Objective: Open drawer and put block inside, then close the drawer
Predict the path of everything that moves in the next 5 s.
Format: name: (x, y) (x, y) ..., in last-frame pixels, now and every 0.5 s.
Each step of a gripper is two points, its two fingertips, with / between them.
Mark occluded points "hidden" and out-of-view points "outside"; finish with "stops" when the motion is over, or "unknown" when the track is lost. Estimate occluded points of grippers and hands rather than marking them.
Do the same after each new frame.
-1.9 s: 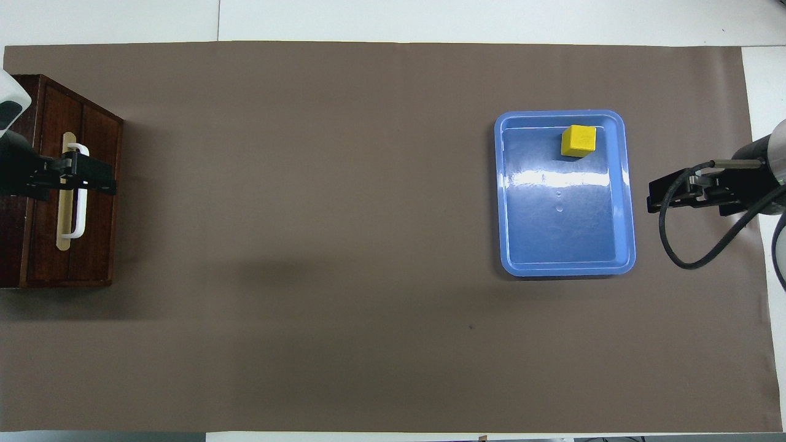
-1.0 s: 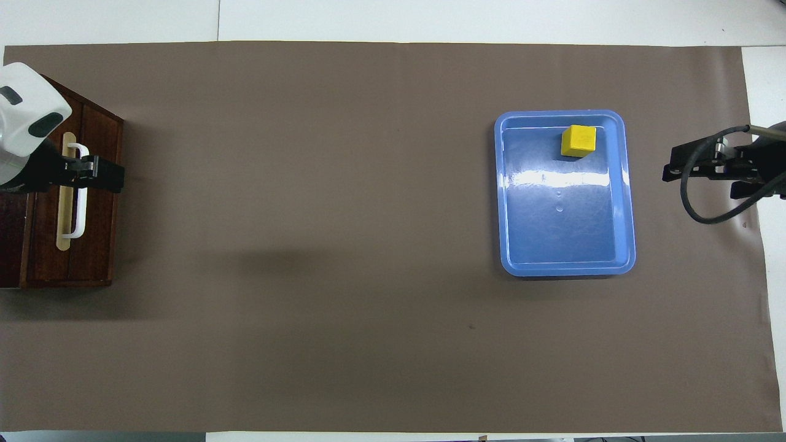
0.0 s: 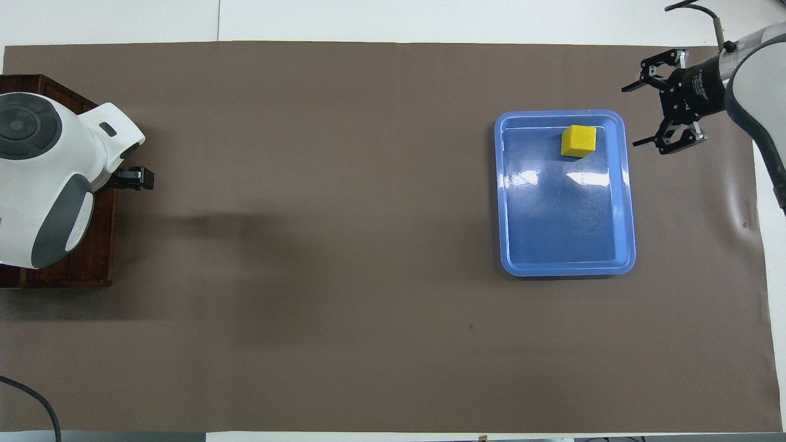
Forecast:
yellow block: (578, 141) (578, 141) (578, 141) (578, 141) (578, 141) (578, 141) (578, 141) (578, 143) (577, 145) (575, 142) (558, 136)
wooden drawer with white handle: (22, 184) (22, 184) (22, 184) (37, 184) (61, 184) (77, 184) (91, 184) stops
robot's left gripper: (134, 184)/(75, 181) (132, 187)/(75, 186) (135, 186)/(80, 183) (159, 181)/(104, 177) (196, 180)/(143, 175) (211, 183)/(159, 177) (209, 181)/(156, 176) (198, 165)/(140, 166) (172, 157)/(114, 170) (147, 162)/(92, 193) (161, 154)/(126, 205)
robot's right gripper: (635, 141)/(626, 91) (611, 135)/(606, 89) (602, 145)/(596, 102) (601, 158)/(594, 117) (594, 164)/(587, 123) (590, 167)/(584, 127) (589, 166)/(584, 126) (588, 165)/(583, 129) (585, 159)/(580, 136) (585, 157)/(580, 133) (575, 149)/(567, 124)

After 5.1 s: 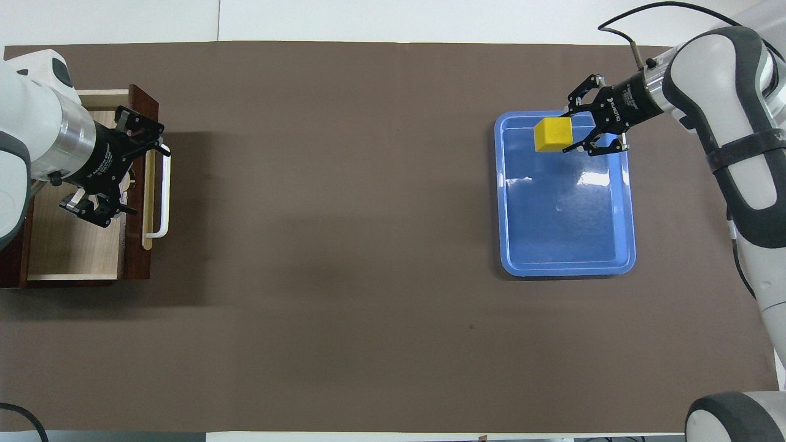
yellow block: (553, 134) (455, 138) (418, 143) (382, 149) (349, 155) (335, 158) stops
robot's left gripper: (160, 153)/(132, 207) (157, 137)/(160, 197) (245, 141)/(253, 194) (257, 130)/(266, 182) (263, 133)/(272, 185) (297, 147)/(303, 199) (314, 139)/(321, 191) (319, 136)/(325, 187) (326, 139)/(331, 188) (325, 145)/(328, 175) (324, 145)/(327, 174)
robot's right gripper: (561, 149)/(551, 124) (469, 151)/(459, 125) (441, 151)/(433, 124) (407, 162)/(398, 135) (364, 170)/(357, 142) (352, 174)/(345, 146) stops

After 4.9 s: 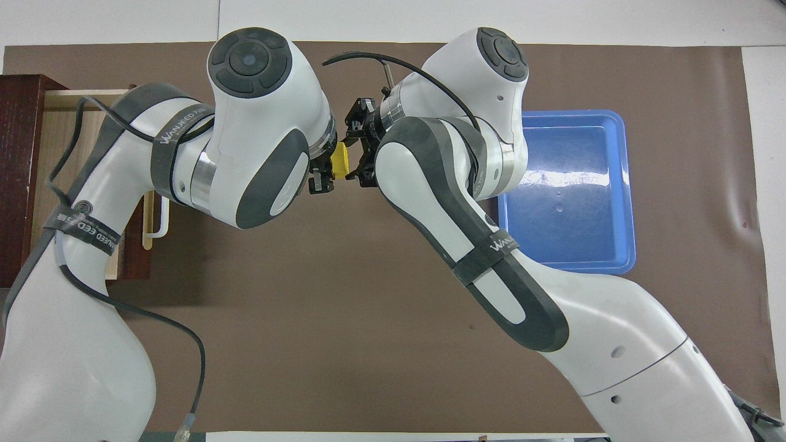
yellow block: (332, 158) (324, 159) (290, 161) (147, 150) (77, 154) (89, 172) (98, 183) (96, 185) (87, 185) (77, 185) hidden
wooden drawer with white handle: (91, 184) (91, 184) (91, 184) (91, 184) (91, 184) (91, 184) (91, 184) (91, 184) (89, 184) (79, 183) (43, 183)
robot's left gripper: (324, 145)/(327, 175) (322, 145)/(326, 175) (289, 144)/(293, 174) (141, 130)/(140, 164) (56, 136)/(52, 170) (78, 156)/(75, 186) (92, 169)/(88, 198) (83, 129)/(79, 184) (159, 152)/(154, 202) (130, 149)/(129, 199) (83, 150)/(82, 200)
robot's right gripper: (350, 174)/(343, 146) (349, 174)/(342, 145) (353, 178)/(342, 128) (370, 165)/(360, 116) (466, 147)/(440, 102) (581, 142)/(533, 114) (666, 151)/(601, 142) (694, 198)/(627, 194) (727, 200)/(658, 192) (758, 187)/(688, 178) (761, 189)/(692, 185)

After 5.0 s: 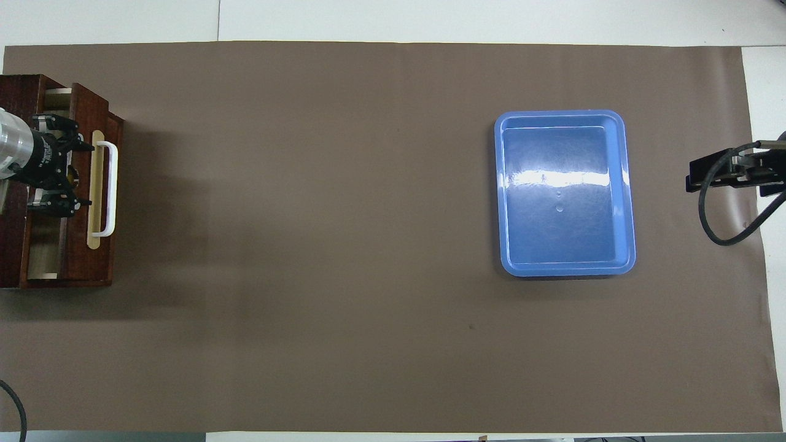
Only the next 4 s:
wooden drawer with white handle: (43, 183) (22, 184) stops
robot's left gripper: (83, 150)/(82, 200) (52, 155)/(50, 206) (50, 155)/(47, 206) (41, 172)/(10, 227) (103, 190)/(49, 229) (111, 202)/(48, 218) (111, 202)/(46, 213) (114, 197)/(50, 207) (111, 195)/(47, 203)
robot's right gripper: (762, 189)/(692, 185) (746, 198)/(679, 193) stops

